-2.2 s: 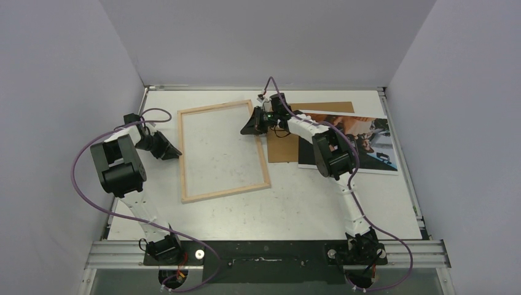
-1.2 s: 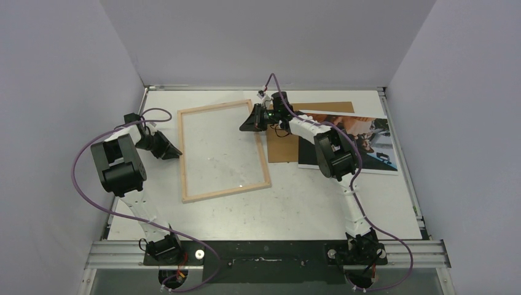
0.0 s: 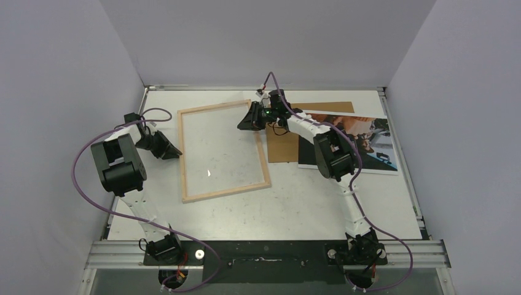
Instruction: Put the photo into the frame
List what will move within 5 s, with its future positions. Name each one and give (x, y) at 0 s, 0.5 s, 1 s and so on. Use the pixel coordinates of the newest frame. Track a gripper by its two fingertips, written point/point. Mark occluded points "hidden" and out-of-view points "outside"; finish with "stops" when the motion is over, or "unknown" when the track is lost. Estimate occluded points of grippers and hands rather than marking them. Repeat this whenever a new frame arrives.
robot's left gripper: (181, 156)/(182, 154) (180, 156)/(182, 154) (179, 157)/(182, 154) (177, 159)/(182, 154) (178, 159)/(184, 152) (180, 158)/(187, 151) (182, 157)/(188, 151) (181, 158)/(188, 152) (168, 149)/(177, 142) (162, 155)/(175, 145) (162, 154)/(174, 143)
robot's right gripper: (237, 127)/(238, 128) (236, 125)/(243, 128) (241, 128)/(251, 132) (246, 130)/(257, 132) (255, 137)/(266, 137) (254, 141)/(262, 141) (255, 146)/(260, 146) (259, 142)/(268, 142) (295, 129)/(309, 125) (290, 155)/(300, 143) (294, 169)/(302, 156)

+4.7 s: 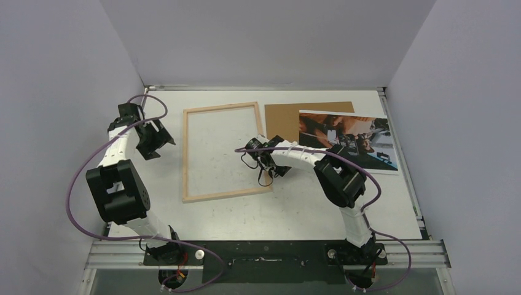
photo print with white back: (346, 142) (346, 142) (346, 142) (340, 141) (333, 140) (312, 124) (301, 106) (283, 92) (276, 90) (270, 90) (264, 92)
robot's left gripper: (161, 155)/(174, 144) (162, 153)/(175, 143) (163, 154)/(175, 143) (165, 153)/(176, 142) (166, 151)/(177, 140) (186, 144)/(195, 132) (214, 131)/(220, 117) (235, 117)/(230, 98) (241, 101)/(234, 84) (239, 100)/(232, 83) (237, 89)/(233, 81)
robot's right gripper: (291, 165)/(299, 152) (299, 167)/(306, 155) (305, 163)/(311, 155) (305, 161)/(305, 161) (297, 147)/(297, 147) (286, 115)/(286, 115) (283, 84)/(283, 84) (276, 62)/(276, 62) (270, 58)/(270, 58) (263, 63)/(263, 63) (262, 64)/(262, 64)

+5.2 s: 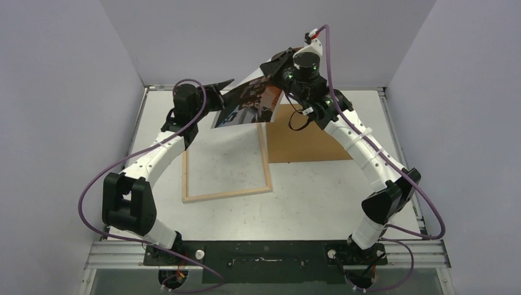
photo print with white back: (262, 92) (259, 92) (256, 91) (250, 84) (230, 75) (231, 96) (234, 121) (237, 128) (235, 136) (232, 147) (229, 151)
robot's left gripper: (237, 86)/(234, 80) (236, 82)/(236, 81) (234, 81)/(234, 81) (230, 69)/(230, 69) (217, 55)/(217, 55) (223, 87)/(223, 87) (223, 105)/(223, 105) (232, 104)/(232, 104) (216, 132)/(216, 132) (208, 142)/(208, 142) (201, 153)/(201, 153)
robot's right gripper: (263, 66)/(263, 66) (264, 68)/(264, 68) (263, 72)/(272, 78) (286, 67)/(300, 77) (300, 51)/(319, 60) (276, 71)/(294, 79) (270, 94)/(284, 105) (269, 95)/(282, 105) (266, 98)/(278, 109) (261, 99)/(273, 110) (262, 106)/(274, 116)

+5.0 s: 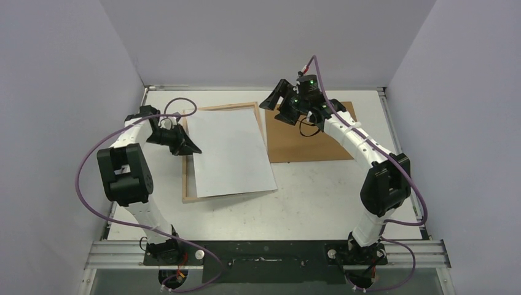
robot's left gripper: (201, 152)/(201, 152) (197, 150)/(197, 150) (194, 147)/(194, 147) (196, 149)/(196, 149) (198, 150)/(198, 150) (199, 152)/(199, 152) (198, 153)/(201, 150) (195, 154)/(200, 151) (194, 152)/(198, 150) (184, 152)/(193, 147) (157, 142)/(179, 134)
robot's right gripper: (261, 106)/(274, 116) (264, 123)/(278, 131) (266, 136)/(282, 142) (268, 141)/(283, 147) (269, 144)/(285, 149) (269, 144)/(285, 149) (270, 146)/(286, 150) (270, 147)/(286, 152) (270, 149)/(286, 153) (270, 149)/(287, 152) (282, 139)/(300, 141)

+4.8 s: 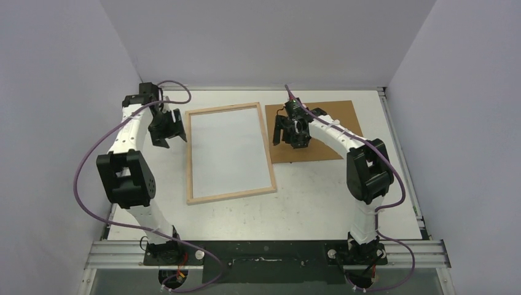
wooden picture frame: (227, 151) (227, 151) (227, 151) (220, 149) (215, 147) stops
photo print with white back: (228, 151) (228, 151) (228, 151) (221, 149) (215, 147) stops
robot's left gripper: (171, 146)/(186, 141) (129, 138)/(153, 126) (139, 139)/(161, 127) (149, 136)/(170, 124) (163, 130)/(180, 118) (216, 133)/(231, 123) (261, 140)/(278, 135) (258, 147)/(275, 142) (265, 153)/(281, 148) (272, 159)/(285, 154) (275, 157)/(285, 153)
robot's right gripper: (276, 144)/(293, 147) (280, 136)/(298, 139) (263, 159)/(280, 161) (250, 165)/(266, 167) (245, 160)/(261, 161) (317, 119)/(333, 127) (363, 141)/(377, 153) (363, 147)/(377, 159) (359, 144)/(373, 155) (358, 141)/(370, 152) (357, 139)/(369, 151)

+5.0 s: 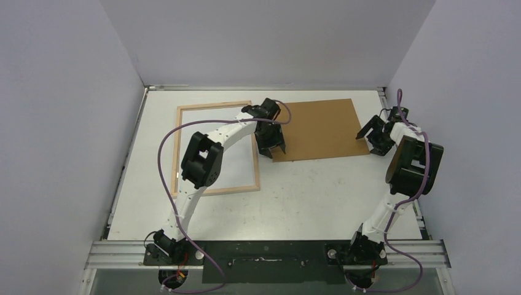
brown backing board: (315, 130) (310, 128) (299, 135) (289, 140) (284, 140) (285, 140) (286, 140) (287, 140) (288, 139) (293, 137) (295, 135)
robot's left gripper: (275, 157)/(285, 153) (271, 152)/(280, 150) (254, 153)/(263, 152) (238, 162)/(247, 160) (235, 158)/(247, 153) (232, 163)/(245, 157) (238, 161)/(247, 156) (233, 165)/(243, 159) (241, 166)/(248, 161) (246, 159)/(247, 158) (247, 153)/(247, 153)
robot's right gripper: (356, 139)/(369, 151) (352, 141)/(365, 152) (334, 158)/(349, 166) (319, 165)/(336, 171) (315, 165)/(333, 170) stops

